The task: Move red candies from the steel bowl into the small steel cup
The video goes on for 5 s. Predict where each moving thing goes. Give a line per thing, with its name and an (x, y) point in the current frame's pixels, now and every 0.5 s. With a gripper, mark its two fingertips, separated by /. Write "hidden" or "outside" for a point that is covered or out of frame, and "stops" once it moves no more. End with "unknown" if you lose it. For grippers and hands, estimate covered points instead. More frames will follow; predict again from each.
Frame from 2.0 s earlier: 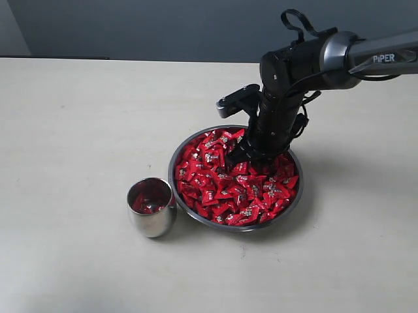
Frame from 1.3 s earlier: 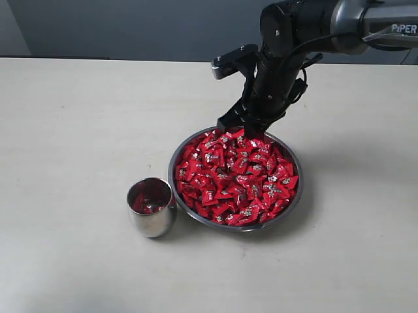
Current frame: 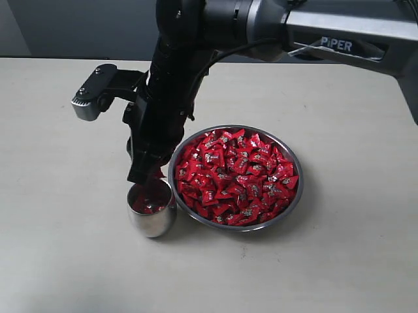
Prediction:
red wrapped candy: (156, 173) (156, 184) (156, 193) (153, 197) stops
robot's right gripper: (138, 179)/(141, 170) (139, 190)/(142, 181) (137, 199)/(146, 178) (137, 177)/(137, 177) (208, 134)/(208, 134) (251, 152)/(251, 152) (250, 160)/(250, 160) (227, 171)/(227, 171) (214, 182)/(225, 167) (213, 190)/(224, 174) (217, 183)/(228, 168)

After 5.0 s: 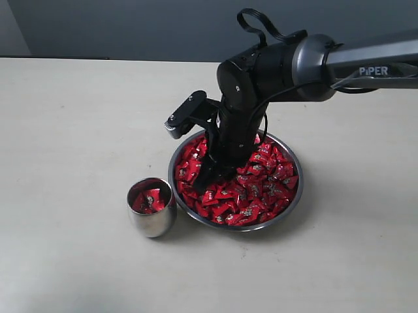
red wrapped candy: (208, 195) (208, 195) (210, 196) (211, 193) (213, 189) (214, 170) (182, 142) (147, 177) (146, 191) (155, 198) (157, 200)
robot's right gripper: (217, 183)/(228, 168) (208, 187)/(219, 171) (214, 188)/(224, 171) (223, 183)/(232, 166) (229, 172)/(229, 171) (229, 155)/(229, 155) (193, 136)/(193, 135) (135, 168)/(135, 168) (143, 185)/(143, 185) (139, 195)/(150, 177) (162, 152)/(163, 151)

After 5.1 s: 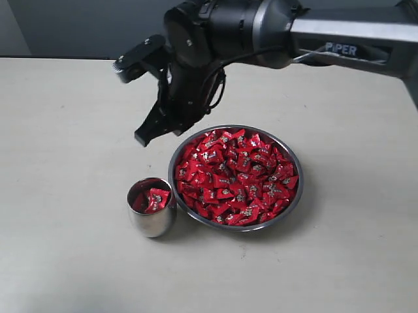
red wrapped candy: (244, 163) (244, 163) (244, 163) (244, 163) (244, 163) (244, 163) (246, 163) (248, 163) (249, 164) (250, 161) (247, 145)
robot's right gripper: (174, 133)/(174, 133) (229, 147)/(229, 147) (241, 152)/(241, 152) (238, 154)/(252, 149) (235, 154)/(250, 154) (231, 153)/(245, 155) (234, 163)/(248, 165) (240, 165)/(255, 167) (245, 176)/(257, 177) (245, 170)/(256, 171) (242, 145)/(253, 146)

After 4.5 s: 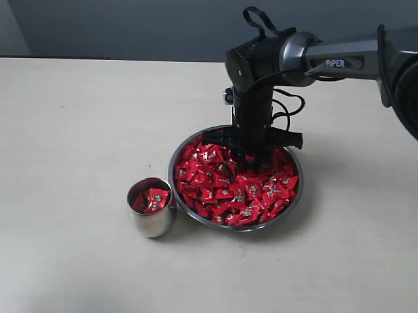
red wrapped candy: (250, 161) (247, 145) (244, 130) (209, 127) (178, 139) (156, 166) (151, 177) (146, 189) (145, 199) (145, 205) (145, 205)
robot's right gripper: (245, 170)/(256, 171) (242, 145)/(253, 146) (234, 131)/(246, 130) (206, 135)/(217, 132) (171, 148)/(179, 142) (151, 172)/(159, 163) (139, 180)/(146, 171) (143, 189)/(150, 180) (140, 195)/(154, 177) (149, 171)/(150, 170) (211, 94)/(212, 94)

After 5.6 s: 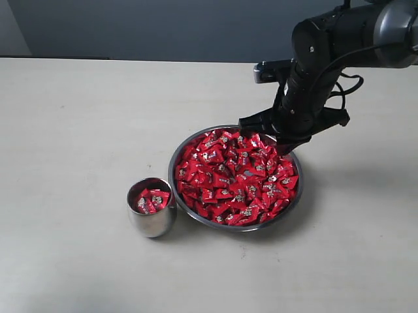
red wrapped candy: (272, 163) (272, 163) (272, 163) (272, 163) (271, 164) (271, 154) (233, 122) (172, 111) (162, 149) (153, 185) (153, 187)
robot's right gripper: (282, 149)/(282, 149) (263, 157)/(285, 155) (258, 161)/(280, 159) (259, 168)/(280, 165) (266, 166)/(270, 166) (270, 165)/(271, 165) (258, 115)/(259, 115) (164, 132)/(164, 132) (153, 171)/(154, 170) (150, 180)/(150, 180) (151, 184)/(151, 184)

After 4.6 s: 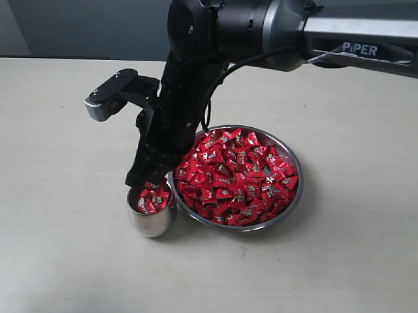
robot's right gripper: (150, 180)/(150, 180) (151, 184)/(151, 183) (145, 193)/(157, 175) (163, 175)/(175, 155) (205, 103)/(205, 103) (253, 121)/(253, 121) (248, 146)/(248, 146) (236, 153)/(236, 153) (233, 158)/(233, 158) (221, 143)/(221, 143) (204, 155)/(223, 144)

